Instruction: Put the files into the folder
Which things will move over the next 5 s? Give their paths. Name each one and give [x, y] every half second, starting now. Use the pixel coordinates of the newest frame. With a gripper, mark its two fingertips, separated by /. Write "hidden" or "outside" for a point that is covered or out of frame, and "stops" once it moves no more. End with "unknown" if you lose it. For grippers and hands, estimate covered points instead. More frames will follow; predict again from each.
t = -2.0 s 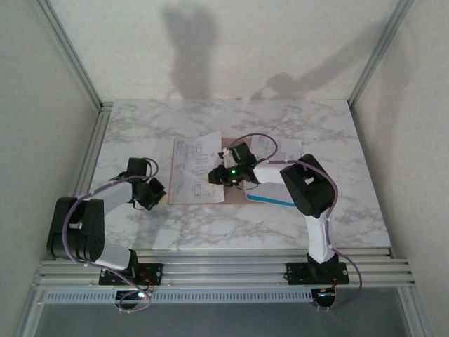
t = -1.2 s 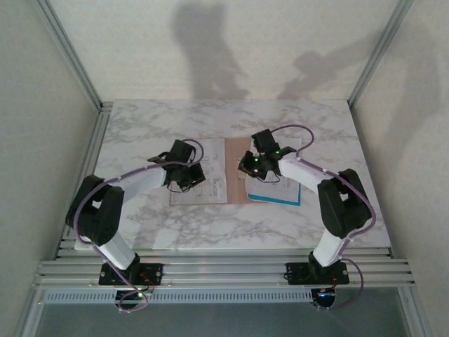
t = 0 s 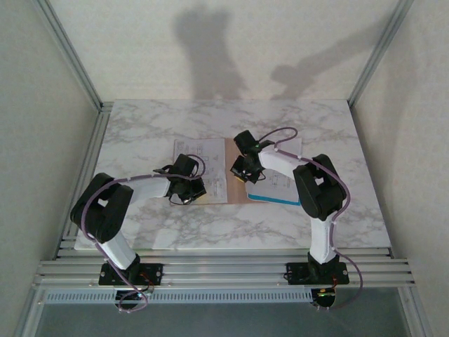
robot's left gripper: [203, 193]/[203, 193] [203, 194]/[203, 193] [202, 194]/[203, 194] [202, 194]/[203, 194] [202, 194]/[203, 194] [202, 194]/[203, 194] [202, 194]/[203, 194] [200, 192]/[202, 191] [231, 189]/[237, 185] [240, 194]/[249, 189] [241, 195]/[250, 190]
robot's right gripper: [240, 178]/[240, 178] [240, 178]/[240, 178] [241, 178]/[241, 178] [237, 158]/[240, 160] [229, 162]/[241, 172] [226, 150]/[235, 159] [228, 137]/[236, 145] [242, 140]/[251, 148] [260, 176]/[267, 186] [264, 179]/[271, 188] [265, 182]/[273, 192]

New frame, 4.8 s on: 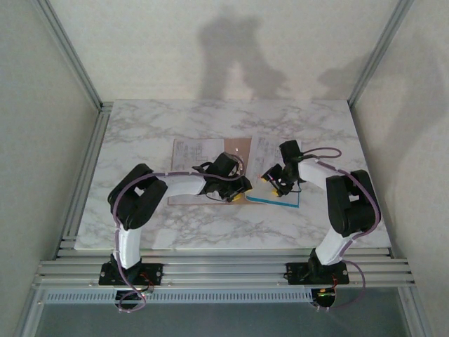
robot's left gripper: [241, 195]/[250, 189] [243, 196]/[251, 190] [246, 196]/[251, 193] [249, 195]/[249, 195] [245, 196]/[246, 196] [243, 194]/[243, 194] [250, 191]/[250, 191] [245, 197]/[245, 197] [249, 196]/[249, 196] [245, 197]/[245, 197] [241, 197]/[241, 197]
robot's right gripper: [265, 182]/[272, 191] [266, 184]/[274, 193] [266, 185]/[274, 195] [269, 179]/[279, 191] [272, 170]/[283, 180] [272, 170]/[283, 181] [272, 172]/[283, 182] stops

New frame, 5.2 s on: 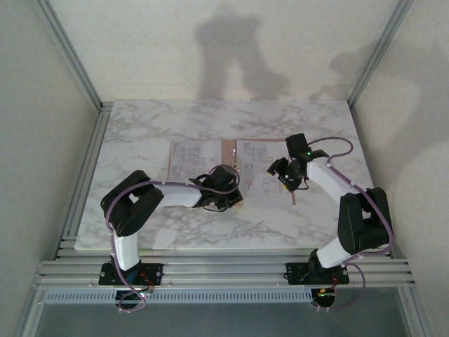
white printed sheet: [194, 173] [194, 173] [194, 173] [194, 173] [194, 173] [194, 173] [195, 173] [195, 173] [196, 172] [197, 172] [204, 175]
stack of printed papers with blue sheet: [264, 173] [264, 172] [264, 171] [265, 170] [265, 170] [265, 170] [265, 170] [265, 170] [266, 170] [266, 169] [270, 163]
robot's left gripper: [240, 199]/[240, 199] [241, 198]/[241, 198] [241, 197]/[242, 197] [242, 196]/[242, 196] [237, 198]/[243, 193] [231, 194]/[241, 186] [211, 186]/[211, 186] [204, 192]/[204, 192] [205, 192]/[205, 192] [205, 191]/[205, 191] [210, 190]/[210, 190]
robot's right gripper: [272, 174]/[283, 185] [272, 174]/[283, 185] [272, 174]/[283, 185] [272, 176]/[283, 187] [272, 176]/[283, 186] [268, 165]/[280, 174] [247, 147]/[247, 147] [237, 145]/[237, 145] [233, 147]/[233, 147] [232, 149]/[232, 149] [247, 157]/[249, 159]

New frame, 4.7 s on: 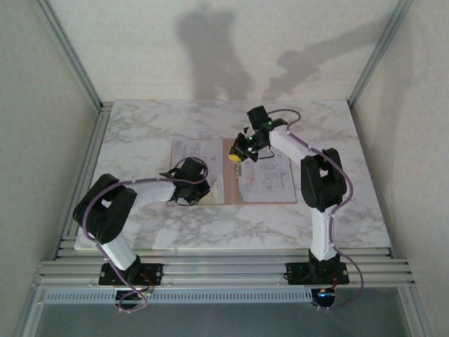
brown folder: [232, 171] [240, 170] [244, 169] stops
white printed sheet: [197, 172] [209, 177] [217, 180] stops
stack of printed papers with blue sheet: [267, 169] [272, 160] [273, 154] [273, 152] stops
metal lever clip: [238, 167] [246, 165] [251, 163] stops
robot's left gripper: [206, 191]/[206, 191] [219, 192]/[219, 192] [238, 195]/[238, 195] stops
robot's right gripper: [231, 157]/[231, 157] [259, 157]/[263, 162] [258, 155]/[263, 164] [256, 156]/[259, 161] [254, 158]/[256, 161] [254, 158]/[255, 159] [256, 162]/[256, 162] [259, 167]/[259, 167] stops

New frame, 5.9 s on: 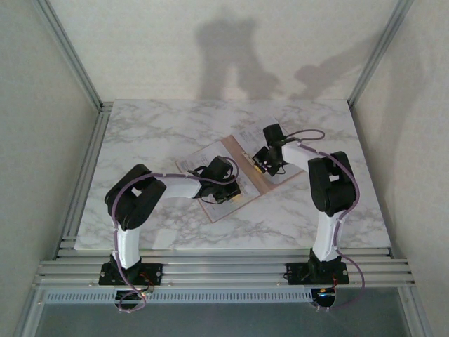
brown folder: [242, 166] [241, 167] [234, 170] [232, 170] [232, 171] [232, 171] [232, 170] [232, 168] [232, 167] stops
white printed sheet: [217, 180] [210, 178] [199, 171] [198, 171] [197, 171] [197, 171] [198, 169] [200, 165] [201, 162] [200, 160] [199, 158]
stack of printed papers with blue sheet: [269, 150] [272, 154] [267, 167] [266, 168] [266, 168] [266, 168] [266, 169] [267, 170] [267, 171] [263, 172] [260, 173]
metal lever clip: [250, 161] [246, 162] [239, 168] [238, 168] [237, 168] [237, 168] [237, 168] [238, 168] [239, 168] [235, 169] [232, 169]
robot's left gripper: [238, 193]/[238, 193] [227, 193]/[228, 193] [208, 191]/[208, 191] [188, 182]/[197, 175] [164, 188]/[174, 179] [165, 183]/[176, 176] [167, 182]/[179, 177] [169, 180]/[181, 177] [173, 161]/[184, 157] [182, 157]/[187, 154] [189, 153]/[189, 153]
robot's right gripper: [258, 169]/[258, 169] [250, 156]/[259, 164] [246, 177]/[249, 178] [239, 189]/[240, 190] [239, 192]/[240, 193] [239, 193]/[240, 193] [239, 193]/[240, 193] [239, 193]/[239, 193] [239, 193]/[239, 193] [239, 193]/[239, 193] [235, 190]/[241, 193]

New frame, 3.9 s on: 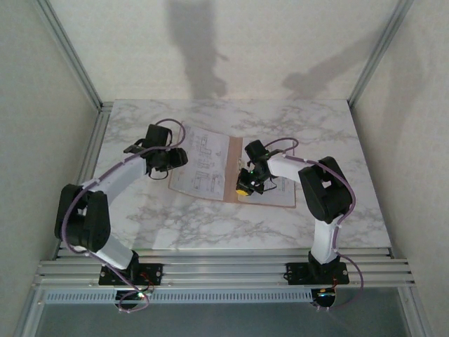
brown folder: [232, 167] [231, 167] [229, 166] [227, 166] [214, 165] [217, 165] [225, 167] [231, 172] stops
white printed sheet: [201, 162] [200, 160] [199, 158] [198, 157] [184, 155] [191, 155] [199, 154] hidden hidden hidden hidden
stack of printed papers with blue sheet: [267, 171] [264, 172] [261, 173] [257, 173] [240, 174] [236, 174] [235, 174] [235, 174] hidden hidden hidden
metal lever clip: [239, 168] [236, 168] [233, 169] [229, 170] [213, 171] [209, 172] [208, 172] hidden hidden hidden hidden
robot's left gripper: [173, 163]/[184, 159] [179, 156]/[185, 154] [189, 154]/[189, 154] [178, 155]/[178, 155] [165, 154]/[165, 154] [182, 150]/[192, 148] [229, 157]/[242, 154] [247, 170]/[263, 166] [220, 150]/[241, 140] [141, 159]/[163, 142] [106, 186]/[130, 171]
robot's right gripper: [239, 193]/[239, 193] [239, 193]/[239, 193] [238, 192]/[240, 193] [236, 173]/[246, 179] [267, 186]/[271, 189] [268, 193]/[269, 193] [272, 192]/[272, 192] [291, 183]/[293, 185] [277, 170]/[297, 183] [297, 165]/[320, 177] [300, 182]/[326, 186]

